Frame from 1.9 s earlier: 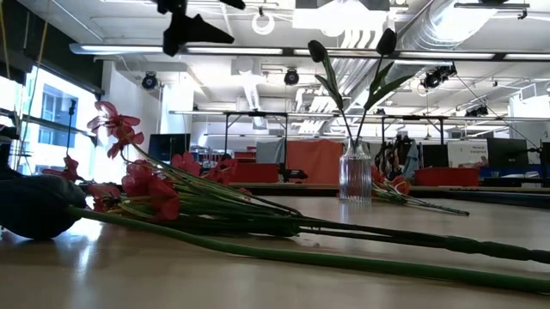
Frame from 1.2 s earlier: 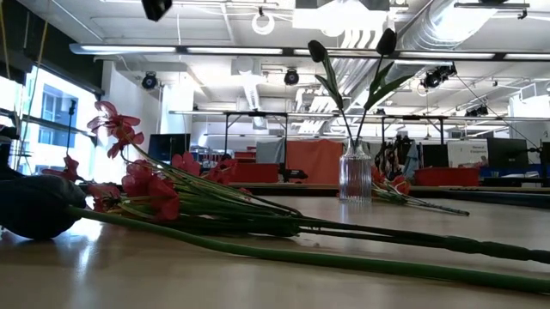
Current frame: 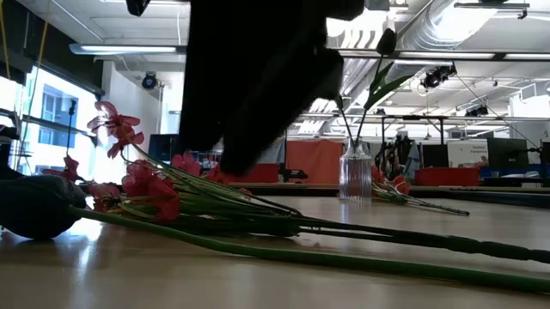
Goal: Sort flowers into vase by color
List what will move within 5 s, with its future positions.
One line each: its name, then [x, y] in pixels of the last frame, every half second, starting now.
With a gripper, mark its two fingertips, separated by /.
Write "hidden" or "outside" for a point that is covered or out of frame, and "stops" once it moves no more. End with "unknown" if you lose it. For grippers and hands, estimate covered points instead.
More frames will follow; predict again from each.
dark blue tulip with bare stem: [215, 240] [215, 241] [266, 176] [318, 111] [370, 45] [361, 44] [352, 42] [352, 43] [357, 56] [354, 65] [352, 69]
robot's left gripper: outside outside outside outside outside outside outside outside [223, 3]/outside stops
robot's right gripper: [213, 145]/[240, 164] [224, 253]/[249, 243] [255, 276]/[256, 274] [280, 146]/[280, 146] [450, 61]/[450, 61] [353, 27]/[353, 27] outside [352, 7]/[352, 7] [354, 29]/[354, 29] [350, 33]/[350, 33] [341, 52]/[341, 52]

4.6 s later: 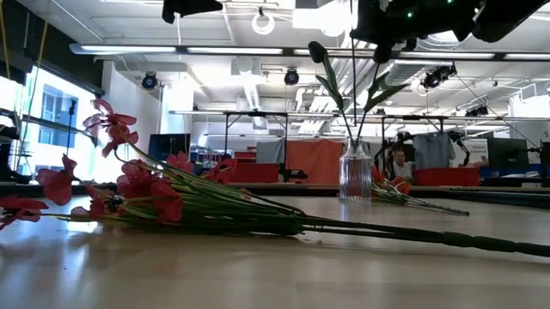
dark blue tulip with bare stem: [353, 67] [351, 70] [349, 72] [350, 86] [352, 102] [354, 118] [354, 118] [354, 118] [354, 118] hidden hidden
robot's left gripper: [223, 4]/outside [222, 5]/outside [222, 5]/outside [222, 5]/outside [222, 6]/outside [222, 6]/outside outside [204, 2]/outside [189, 15]/outside [167, 39]/[155, 18] [166, 39]/[154, 19]
robot's right gripper: [350, 35]/[350, 35] [339, 56]/[339, 56] [343, 51]/[343, 51] [342, 58]/[342, 58] [337, 53]/[346, 59] outside/[351, 6] outside outside outside/[377, 19] [292, 155]/[310, 171] [310, 235]/[326, 231]

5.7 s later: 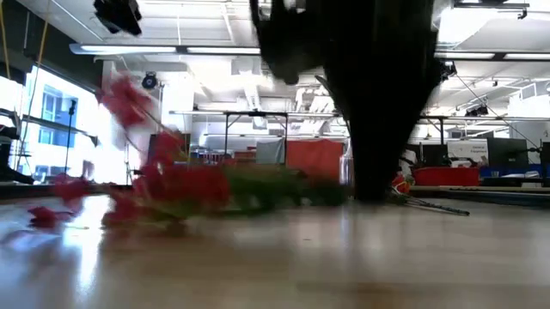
robot's left gripper: [136, 34]/[118, 7] outside outside outside outside outside outside outside outside outside [145, 41]/[134, 18]
robot's right gripper: [361, 196]/[361, 196] outside outside outside outside outside outside outside outside [333, 18]/[325, 70] [464, 25]/[447, 76]

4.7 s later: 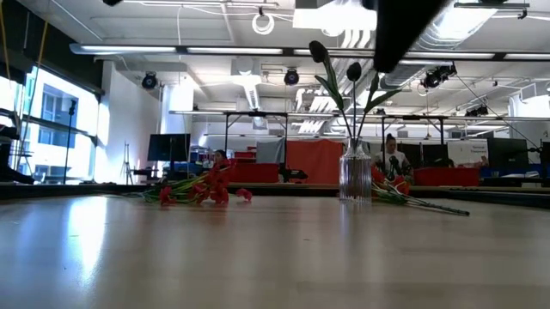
red flower bunch: [192, 188] [192, 188] [192, 188] [192, 188] [192, 188] [192, 188] [192, 188] [191, 189] [199, 178] [167, 77] [148, 17]
robot's left gripper: outside [151, 53]/[142, 38] [146, 79]/[142, 67] [126, 105]/[106, 101] [152, 146]/[135, 149] [149, 177]/[128, 181] [146, 189]/[125, 196] [130, 204]/[120, 206] [151, 178]/[151, 178] [186, 63]/[186, 63] outside
robot's right gripper: [398, 10]/[381, 70] [485, 4]/[469, 55] [540, 28]/[541, 57] [445, 36]/[446, 85] [421, 19]/[422, 69] [388, 30]/[395, 73] [371, 42]/[381, 81] [365, 24]/[374, 66] [364, 17]/[372, 59] [361, 2]/[366, 46] [350, 16]/[358, 54]

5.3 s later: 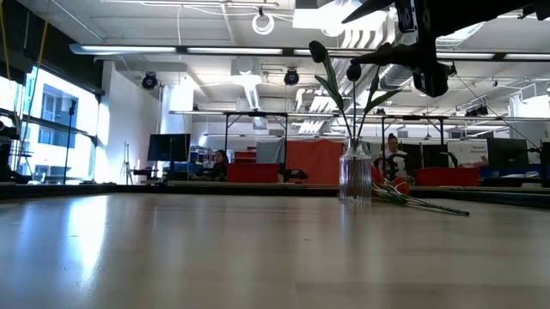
robot's right gripper: [341, 26]/[350, 61] [335, 33]/[345, 66] [342, 30]/[350, 66] [356, 2]/[360, 46] outside outside outside outside stops

